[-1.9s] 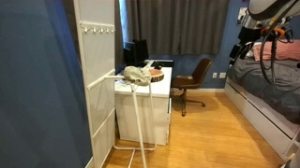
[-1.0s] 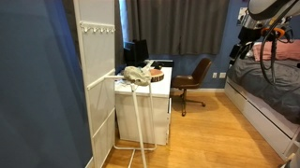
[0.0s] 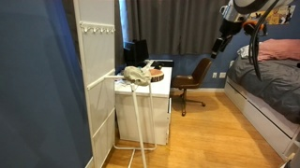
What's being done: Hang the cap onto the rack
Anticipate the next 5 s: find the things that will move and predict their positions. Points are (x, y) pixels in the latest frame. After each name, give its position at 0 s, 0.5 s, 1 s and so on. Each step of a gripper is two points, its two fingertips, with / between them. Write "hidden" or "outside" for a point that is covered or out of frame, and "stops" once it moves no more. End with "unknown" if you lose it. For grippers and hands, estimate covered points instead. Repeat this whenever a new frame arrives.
gripper: (221, 52)/(214, 58) (183, 42)/(178, 50) (175, 42)/(171, 51) (170, 44)/(167, 53) (151, 48)/(147, 58) (138, 46)/(132, 57) (137, 46)/(130, 57) (139, 54)/(130, 62) (135, 61)/(125, 67) (136, 68)/(126, 72) (136, 73)/(131, 75)

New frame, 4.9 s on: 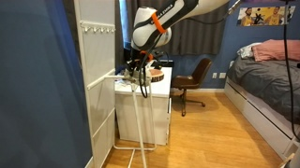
beige baseball cap: (137, 77) (136, 75) (135, 68) (137, 72) (140, 79) (140, 88) (137, 99) (138, 101) (140, 99) (141, 96) (141, 92)
gripper: (137, 73)/(131, 75) (132, 71)/(131, 71) (135, 60)/(134, 60) (144, 57)/(142, 57) (143, 65)/(141, 65) (141, 77)/(139, 77) (138, 90)/(136, 90) (140, 90)/(138, 90) (147, 92)/(146, 92) (147, 88)/(145, 88) (147, 83)/(145, 83)

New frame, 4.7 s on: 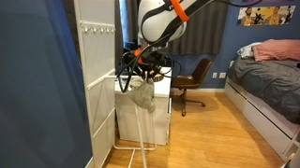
beige baseball cap: (142, 94) (140, 91) (138, 87) (144, 91) (145, 99) (143, 103) (142, 104) (143, 112) (136, 109) stops
gripper: (147, 83)/(145, 83) (146, 83)/(145, 82) (141, 75)/(139, 74) (147, 78)/(146, 77) (147, 87)/(146, 87) (142, 91)/(140, 90) (141, 90)/(139, 90) (147, 94)/(143, 93) (150, 82)/(137, 80) (160, 70)/(143, 68) (170, 65)/(153, 65)

